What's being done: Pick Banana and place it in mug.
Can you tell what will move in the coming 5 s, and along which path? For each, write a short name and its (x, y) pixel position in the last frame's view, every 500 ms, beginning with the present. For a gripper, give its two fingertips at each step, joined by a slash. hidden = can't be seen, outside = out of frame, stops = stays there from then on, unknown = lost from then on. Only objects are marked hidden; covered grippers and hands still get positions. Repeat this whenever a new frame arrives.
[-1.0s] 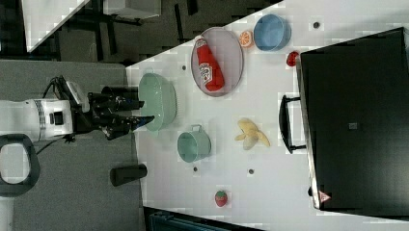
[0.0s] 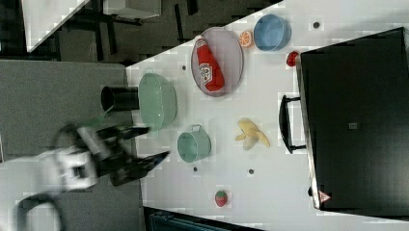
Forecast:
yellow peeled toy banana: (251, 133) (251, 134) (250, 134) (249, 133) (247, 129) (241, 130) (195, 133) (184, 138) (177, 144) (170, 149) (180, 148)
black two-finger robot gripper: (151, 129)/(170, 152) (183, 130)/(200, 149) (216, 132)/(230, 146) (245, 133)/(256, 143) (245, 134)/(252, 139) (238, 139)/(245, 142) (193, 144)/(201, 148) (182, 148)/(189, 152) (174, 152)/(182, 156) (166, 156)/(174, 160) (169, 148)/(178, 159)

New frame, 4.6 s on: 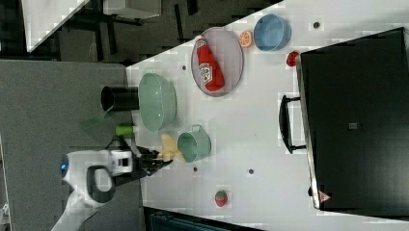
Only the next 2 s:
yellow peeled toy banana: (169, 150) (181, 148) (192, 145) stops
black two-finger robot gripper: (166, 157)/(173, 161) (170, 147)/(179, 158) (172, 137)/(182, 156) (148, 129)/(160, 156) (127, 122)/(141, 156)

